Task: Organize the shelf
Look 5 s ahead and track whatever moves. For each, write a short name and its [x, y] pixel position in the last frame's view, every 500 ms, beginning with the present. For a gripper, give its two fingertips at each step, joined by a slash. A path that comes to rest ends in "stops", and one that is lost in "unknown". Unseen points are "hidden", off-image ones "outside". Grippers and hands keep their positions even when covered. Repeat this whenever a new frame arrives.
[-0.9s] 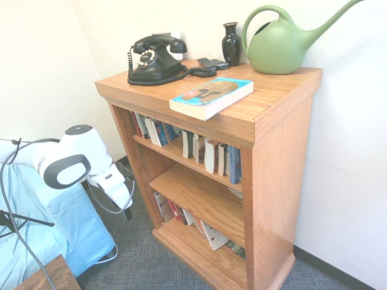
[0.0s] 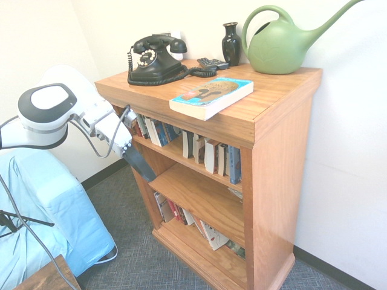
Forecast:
blue and gold paperback book: [212, 97] [212, 97] [212, 97] [212, 97] [212, 97] [212, 97] [212, 96] [214, 95] [212, 92] [172, 88] [144, 135]
gripper: [153, 178]/[150, 179] [129, 133]/[138, 155] [150, 107]/[155, 138] [169, 100]/[173, 128] [183, 94]/[186, 122] [190, 95]/[192, 123] [191, 96]/[193, 120] [198, 101]/[199, 113] [196, 106]/[197, 110] [157, 108]/[157, 111] [126, 155]/[126, 155]

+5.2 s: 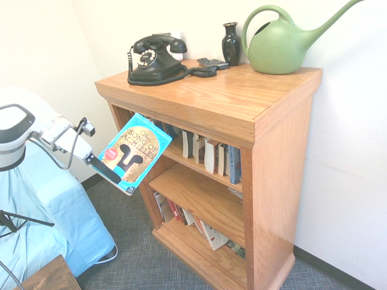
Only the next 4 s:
blue and gold paperback book: [132, 154] [140, 154] [147, 155] [154, 153] [159, 146] [163, 141] [167, 137] stops
gripper: [118, 177]/[118, 177] [120, 187]/[119, 187] [137, 176]/[136, 176] [142, 166]/[140, 166] [148, 155]/[146, 155] [151, 148]/[149, 148] [160, 142]/[158, 142] [161, 142]/[159, 142] [162, 144]/[157, 144]

